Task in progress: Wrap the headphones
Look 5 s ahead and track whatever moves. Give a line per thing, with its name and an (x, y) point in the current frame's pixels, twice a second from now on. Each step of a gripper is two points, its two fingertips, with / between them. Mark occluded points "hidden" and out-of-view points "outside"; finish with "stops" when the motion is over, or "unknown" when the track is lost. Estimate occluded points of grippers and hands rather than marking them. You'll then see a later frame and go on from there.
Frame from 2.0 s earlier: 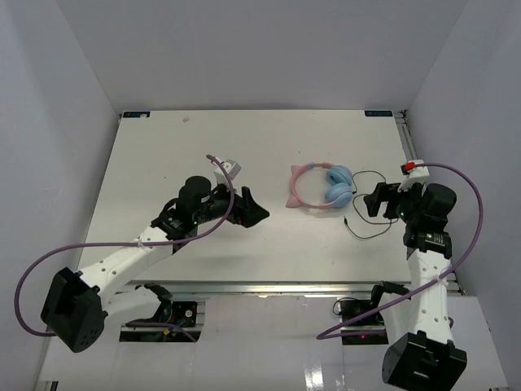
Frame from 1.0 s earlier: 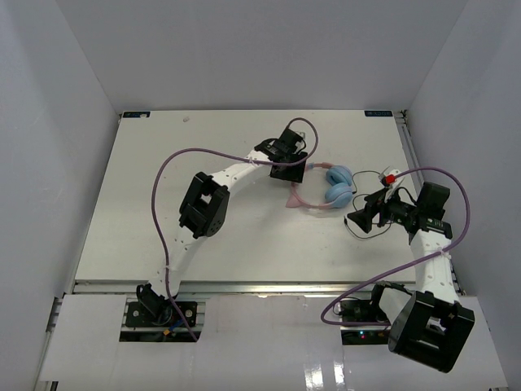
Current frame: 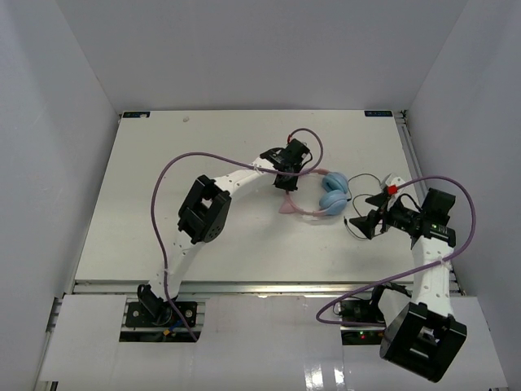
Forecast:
pink and blue cat-ear headphones: (316, 192) (279, 187) (275, 195) (282, 181) (278, 171) (276, 179) (265, 189) (268, 194) (285, 195) (303, 207) (315, 213)
thin black audio cable: (366, 208) (357, 213) (352, 223) (345, 231) (325, 231) (325, 228) (336, 199) (337, 188) (327, 191) (329, 198) (329, 201)
robot's left gripper: (286, 188)/(289, 188) (248, 175)/(251, 175) (241, 183)/(245, 183) (244, 172)/(247, 172) (237, 160)/(241, 160) (237, 169)/(240, 170) (228, 174)/(231, 174) (235, 185)/(238, 185) (258, 184)/(261, 185) (282, 193)/(284, 195) (291, 193)/(293, 195)
robot's right gripper: (350, 218)/(365, 200) (350, 210)/(361, 184) (315, 205)/(316, 176) (306, 219)/(306, 193) (309, 215)/(309, 198) (316, 194)/(316, 194) (342, 155)/(342, 154) (350, 144)/(351, 143) (332, 154)/(332, 154) (326, 160)/(326, 160) (321, 165)/(322, 164)

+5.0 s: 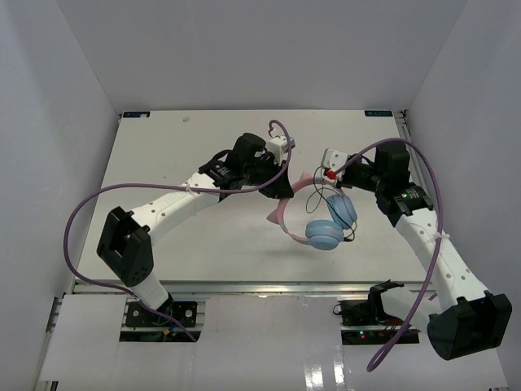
pink and blue cat-ear headphones: (315, 213) (313, 209) (309, 204) (310, 205) (315, 187) (316, 153) (301, 121) (289, 107) (287, 132) (289, 168) (300, 195)
thin black audio cable: (329, 201) (330, 205) (331, 209) (330, 211) (341, 197) (333, 171) (321, 152) (307, 140) (301, 149) (311, 172) (315, 193)
robot's left gripper: (291, 193)/(293, 195) (287, 187)/(290, 189) (283, 183)/(286, 185) (286, 181)/(289, 183) (288, 166)/(290, 167) (282, 130)/(285, 131) (259, 110)/(263, 110) (247, 112)/(251, 111) (249, 134)/(252, 133) (259, 162)/(262, 163) (271, 181)/(274, 182)
robot's right gripper: (321, 165)/(322, 164) (323, 170)/(323, 170) (316, 176)/(316, 176) (310, 183)/(314, 173) (299, 194)/(301, 177) (293, 206)/(293, 192) (297, 213)/(296, 201) (291, 206)/(291, 205) (305, 187)/(306, 187) (325, 171)/(325, 169) (324, 164)/(328, 154)

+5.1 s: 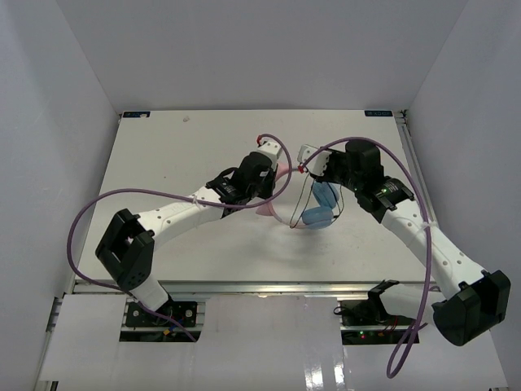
pink and blue cat-ear headphones: (302, 199) (304, 208) (303, 206) (308, 197) (310, 193) (307, 196) (305, 196) (303, 196) (300, 189) (306, 154) (304, 134)
thin black audio cable: (316, 195) (313, 201) (310, 201) (315, 196) (318, 192) (317, 192) (315, 189) (313, 186) (310, 182) (310, 154) (306, 139)
robot's left gripper: (271, 184)/(274, 185) (275, 190)/(278, 191) (275, 189)/(278, 190) (279, 175)/(282, 177) (280, 171)/(283, 173) (277, 174)/(280, 176) (274, 185)/(277, 186) (272, 176)/(275, 178) (267, 170)/(271, 172) (265, 141)/(269, 141) (263, 134)/(267, 133)
robot's right gripper: (325, 164)/(328, 154) (323, 165)/(328, 156) (311, 181)/(319, 162) (298, 200)/(299, 179) (283, 202)/(281, 188) (302, 176)/(302, 176) (329, 153)/(329, 153) (333, 152)/(333, 152) (327, 165)/(327, 164) (301, 191)/(301, 191) (297, 191)/(297, 191)

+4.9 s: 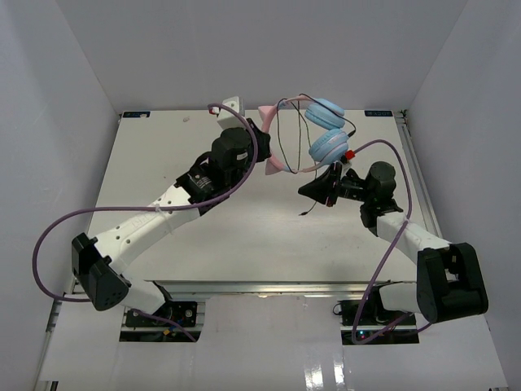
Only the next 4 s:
pink and blue cat-ear headphones: (304, 135) (301, 125) (298, 136) (291, 179) (296, 205) (298, 220) stops
thin black audio cable: (307, 140) (301, 131) (297, 141) (289, 179) (295, 204) (299, 218) (301, 221) stops
robot's left gripper: (263, 135)/(267, 135) (259, 127)/(262, 126) (260, 130)/(264, 129) (259, 168)/(262, 168) (272, 194)/(275, 195) (271, 211)/(273, 212) (263, 205)/(281, 213) (253, 193)/(275, 205) (233, 204)/(257, 215)
robot's right gripper: (297, 190)/(298, 189) (293, 203)/(293, 203) (289, 197)/(289, 197) (299, 197)/(300, 197) (299, 197)/(300, 196) (303, 212)/(303, 203) (309, 213)/(311, 191) (314, 205)/(319, 183) (329, 193)/(347, 173)

